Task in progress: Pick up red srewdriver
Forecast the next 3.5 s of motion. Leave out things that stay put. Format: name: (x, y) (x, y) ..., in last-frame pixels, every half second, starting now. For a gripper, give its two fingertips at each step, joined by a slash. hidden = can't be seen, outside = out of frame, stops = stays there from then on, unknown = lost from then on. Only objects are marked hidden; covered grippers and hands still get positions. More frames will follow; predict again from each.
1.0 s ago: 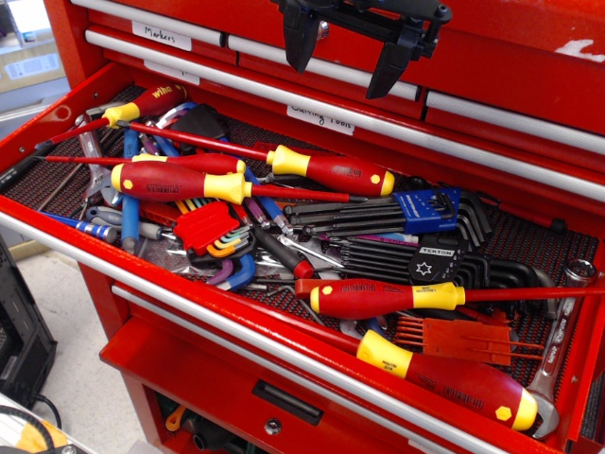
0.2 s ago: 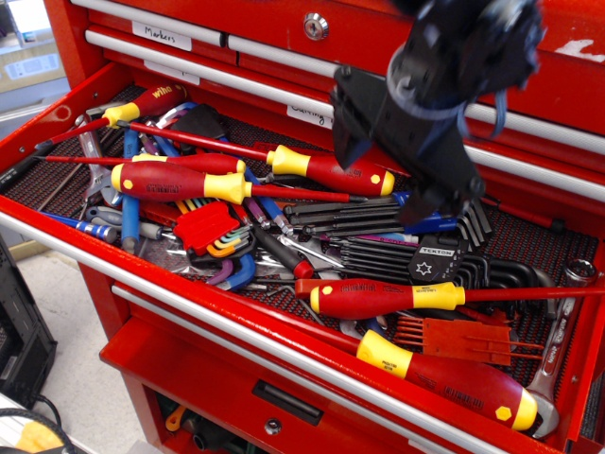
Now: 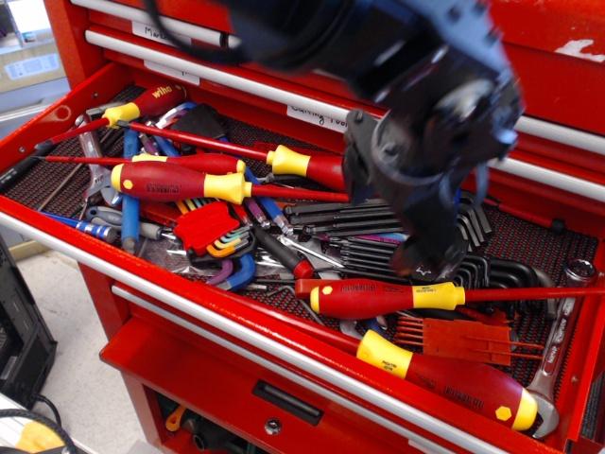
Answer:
red and yellow screwdriver: (442, 297) (442, 297) (442, 297) (443, 294) (444, 280) (441, 253) (439, 227) (408, 145)
red tool drawer: (299, 248) (299, 248) (299, 248) (300, 246) (308, 236) (302, 244) (296, 253) (296, 253)
black robot gripper: (356, 202)/(400, 272) (398, 241)/(431, 300) (418, 273)/(444, 330) (412, 294)/(431, 350) (411, 288)/(429, 339) (407, 265)/(424, 302) (403, 241)/(420, 266) (372, 160)/(390, 181)

